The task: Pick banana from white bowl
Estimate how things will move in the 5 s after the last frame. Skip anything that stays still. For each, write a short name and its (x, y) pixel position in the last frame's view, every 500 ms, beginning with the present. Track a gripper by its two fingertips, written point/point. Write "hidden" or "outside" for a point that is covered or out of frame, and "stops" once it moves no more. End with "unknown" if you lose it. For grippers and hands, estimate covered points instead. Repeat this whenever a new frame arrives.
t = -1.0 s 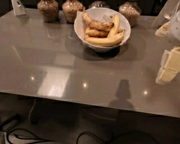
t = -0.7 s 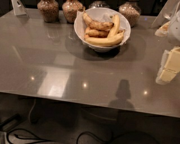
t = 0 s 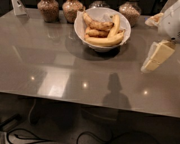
yellow banana: (106, 41) (106, 41) (106, 41) (106, 41) (106, 41) (106, 41) (106, 41) (106, 41) (106, 41) (107, 40) (109, 35)
robot gripper: (146, 23)/(142, 71) (131, 14)/(128, 59) (116, 9)/(117, 52) (114, 11)/(117, 52) (111, 17)/(118, 51) (111, 28)/(114, 48) (110, 30)/(114, 50) (110, 34)/(113, 47) (111, 36)/(113, 47) (111, 34)/(113, 45) (113, 28)/(115, 40)

